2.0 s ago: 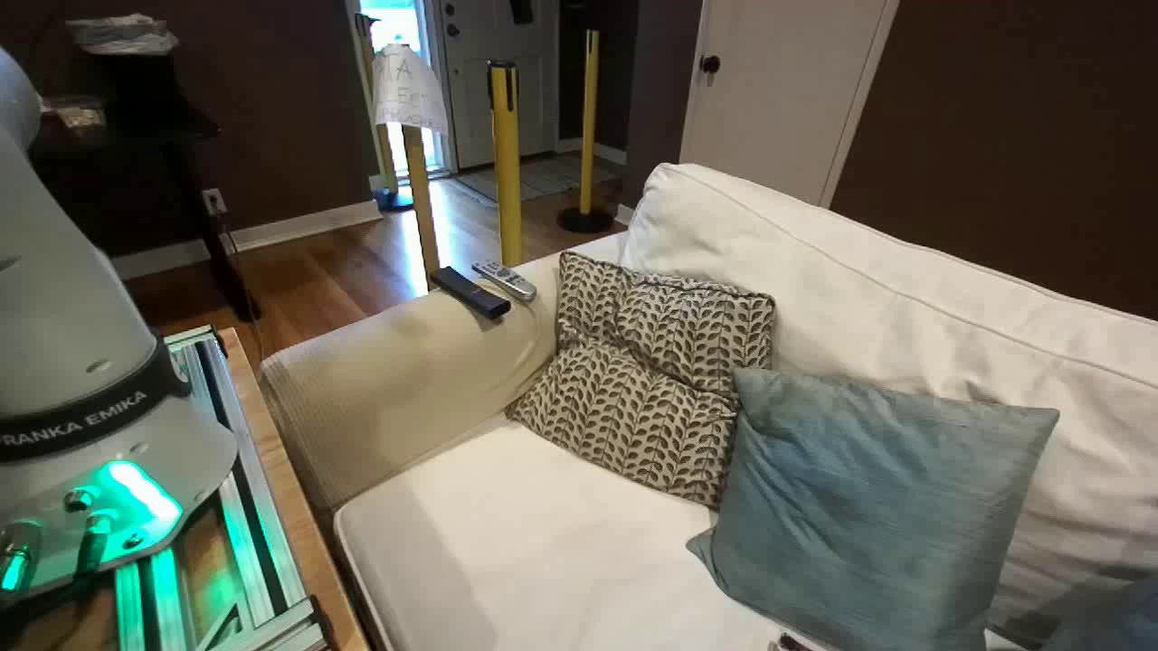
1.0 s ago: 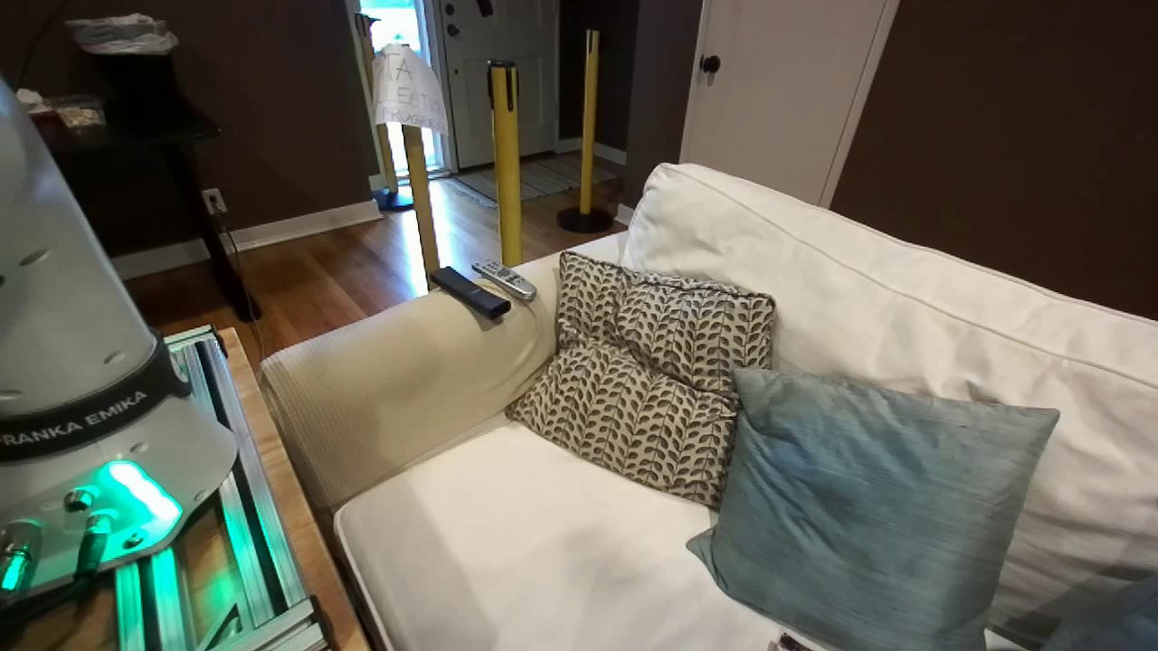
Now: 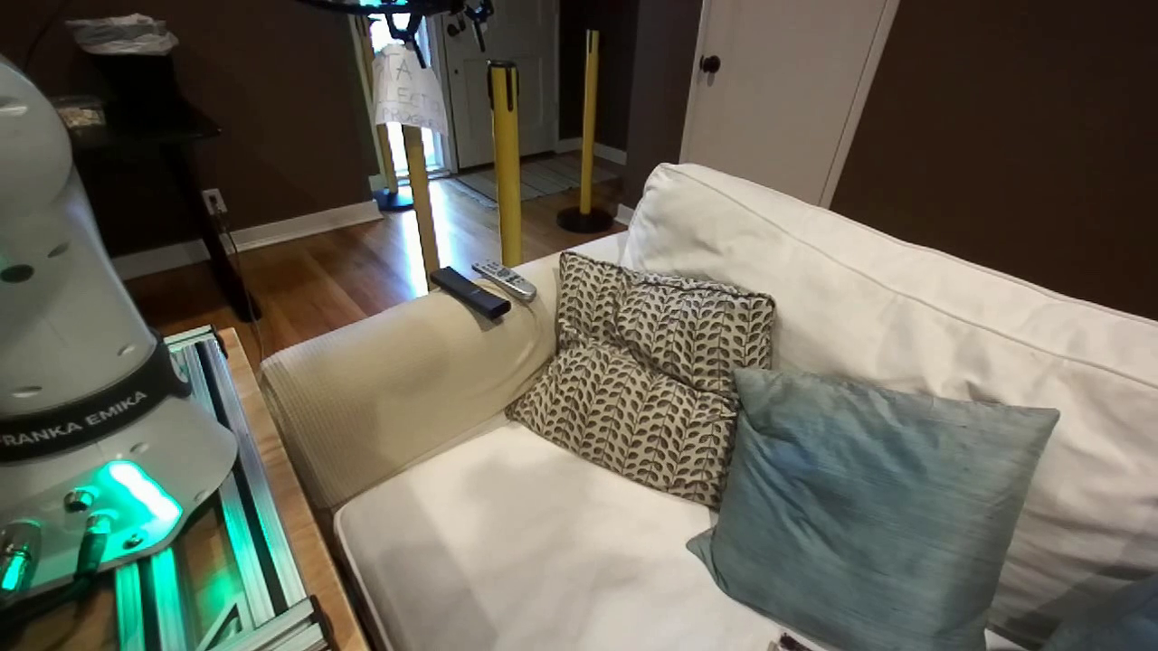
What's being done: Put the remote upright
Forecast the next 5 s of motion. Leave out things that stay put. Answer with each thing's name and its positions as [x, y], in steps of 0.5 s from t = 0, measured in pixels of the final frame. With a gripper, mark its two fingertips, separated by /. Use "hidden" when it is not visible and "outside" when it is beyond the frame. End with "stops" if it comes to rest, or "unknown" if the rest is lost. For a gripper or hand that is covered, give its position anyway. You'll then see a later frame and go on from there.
gripper: [482, 50]/[428, 65] [482, 50]/[428, 66] [477, 66]/[424, 80] [460, 117]/[411, 127] [454, 159]/[411, 168] [456, 186]/[416, 196] [448, 216]/[407, 224] [444, 226]/[403, 233] [445, 245]/[405, 252] [450, 258]/[414, 268] [455, 267]/[420, 278]

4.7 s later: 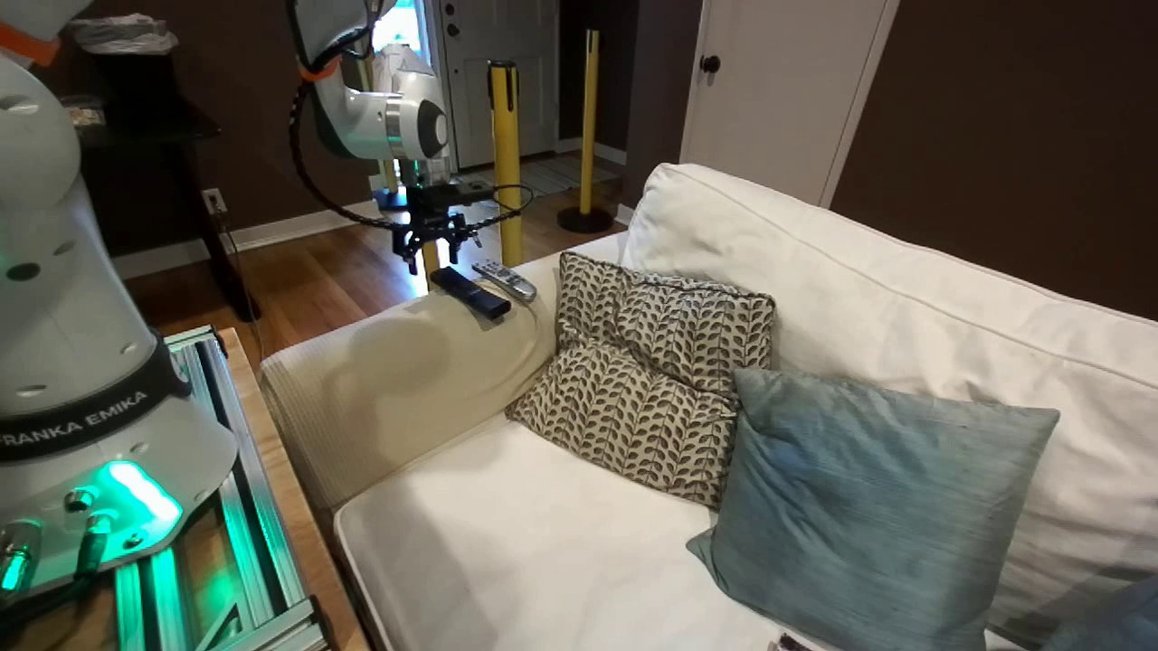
gripper: [453, 262]/[417, 273] [457, 271]/[422, 282] [460, 273]/[426, 284] [464, 274]/[431, 286] stops

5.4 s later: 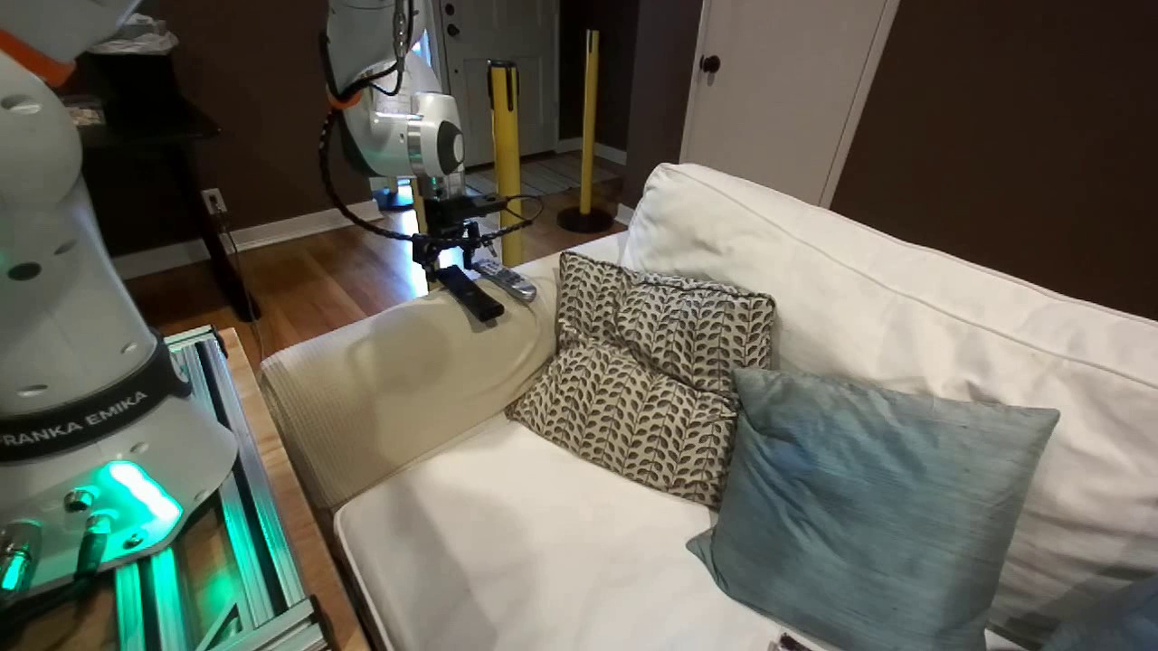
gripper: [467, 268]/[435, 280] [467, 271]/[434, 282] [465, 270]/[430, 281] [466, 273]/[431, 282] [468, 273]/[431, 283] [467, 271]/[431, 281] [461, 277]/[440, 283] [460, 271]/[439, 278] [454, 257]/[431, 265] [450, 256]/[425, 264] [450, 250]/[425, 258]

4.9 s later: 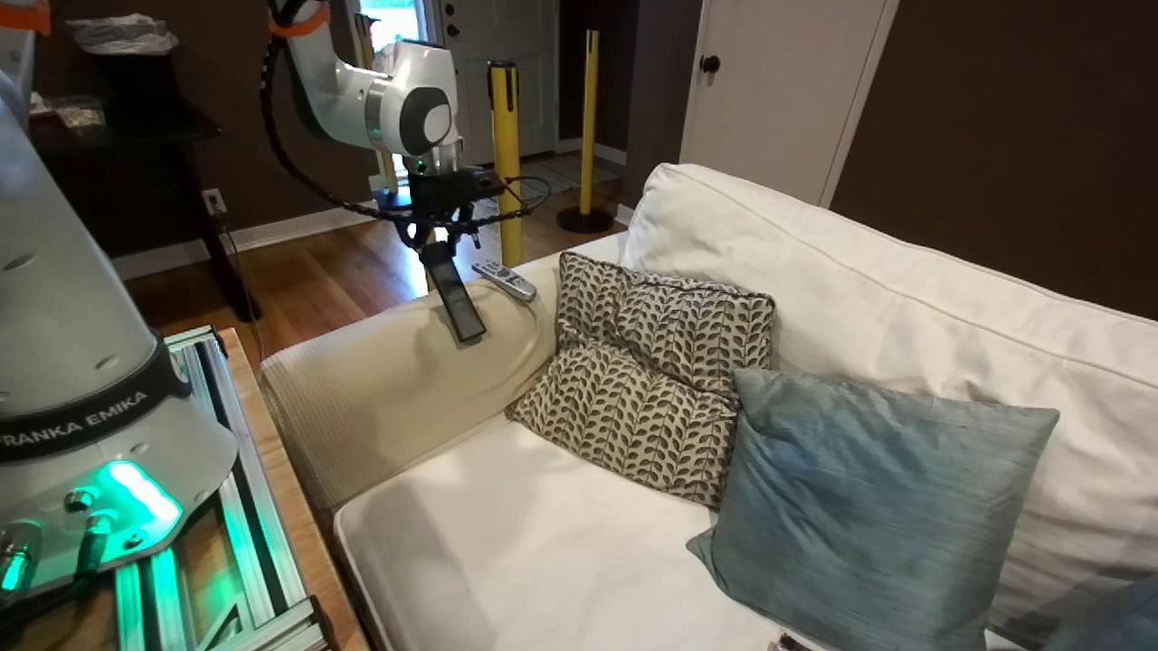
black remote control: [452, 293] [449, 273] [447, 257] [445, 243] [443, 242] [443, 246] [445, 249] [445, 248] [445, 252] [441, 257] [441, 261]
gripper: [451, 253]/[426, 261] [445, 234]/[420, 242] [438, 214]/[414, 224] [438, 204]/[415, 216] [434, 200]/[412, 214] [438, 205]/[415, 219] [439, 207]/[418, 222] [439, 204]/[417, 219] [444, 208]/[420, 223] [441, 221]/[416, 234] [448, 228]/[423, 240]

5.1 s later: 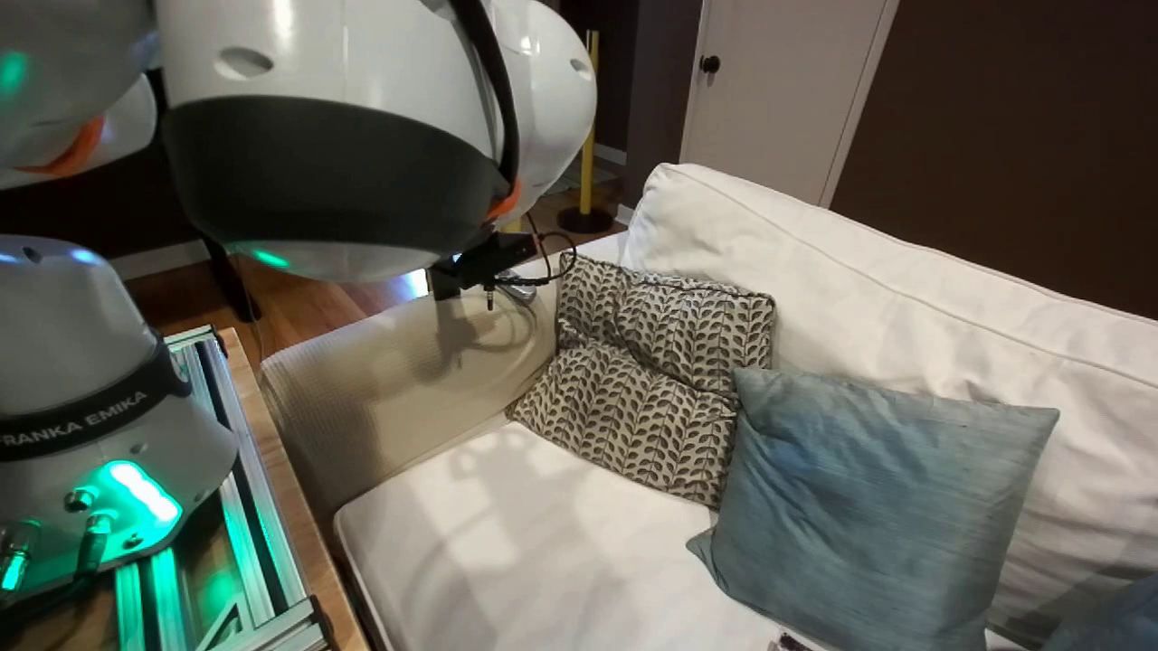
black remote control: [441, 262] [436, 266] [423, 274] [423, 285] [405, 300] stops
gripper: [450, 230]/[424, 242] [452, 241]/[426, 250] [446, 261]/[418, 267] [444, 274]/[416, 278] [442, 282]/[414, 284] [441, 285]/[419, 286] [461, 281]/[415, 285] [463, 281]/[417, 285] [459, 273]/[412, 275] [440, 248]/[391, 241] [424, 243]/[372, 229]

